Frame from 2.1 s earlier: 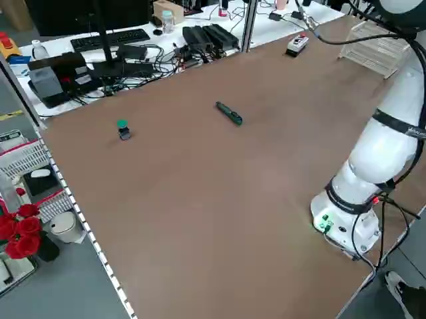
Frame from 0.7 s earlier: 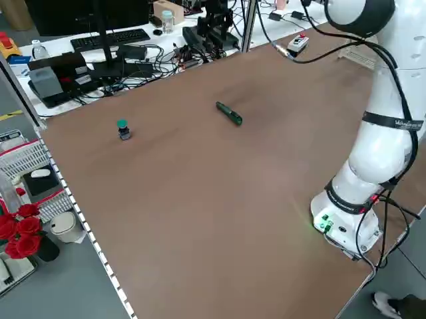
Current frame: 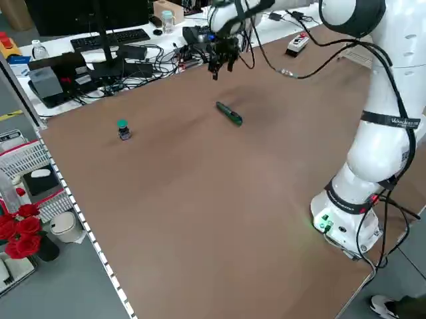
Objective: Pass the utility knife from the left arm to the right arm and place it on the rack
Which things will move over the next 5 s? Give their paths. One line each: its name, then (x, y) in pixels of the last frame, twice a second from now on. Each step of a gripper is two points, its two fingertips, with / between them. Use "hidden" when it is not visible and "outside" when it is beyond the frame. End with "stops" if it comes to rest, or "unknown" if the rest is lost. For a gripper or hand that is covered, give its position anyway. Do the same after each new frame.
green and black utility knife: (229, 114) (229, 114) (229, 114) (229, 113) (228, 113) (245, 83) (262, 52) (278, 22) hidden hidden hidden
left black gripper: (215, 80)/(230, 71) (216, 94)/(230, 86) (218, 109)/(229, 102) (219, 114)/(227, 108) (221, 112)/(225, 108) (239, 84)/(243, 80) (257, 56)/(260, 51) (275, 27)/(278, 22) outside outside outside

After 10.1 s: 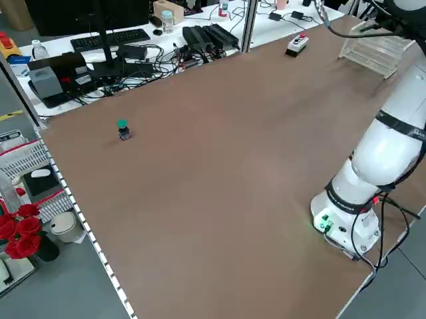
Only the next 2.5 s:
green and black utility knife: (373, 27) (373, 33) (373, 36) stops
right black gripper: (375, 29)/(377, 25) (374, 34)/(378, 30) (374, 34)/(381, 29) (376, 27)/(387, 21) stops

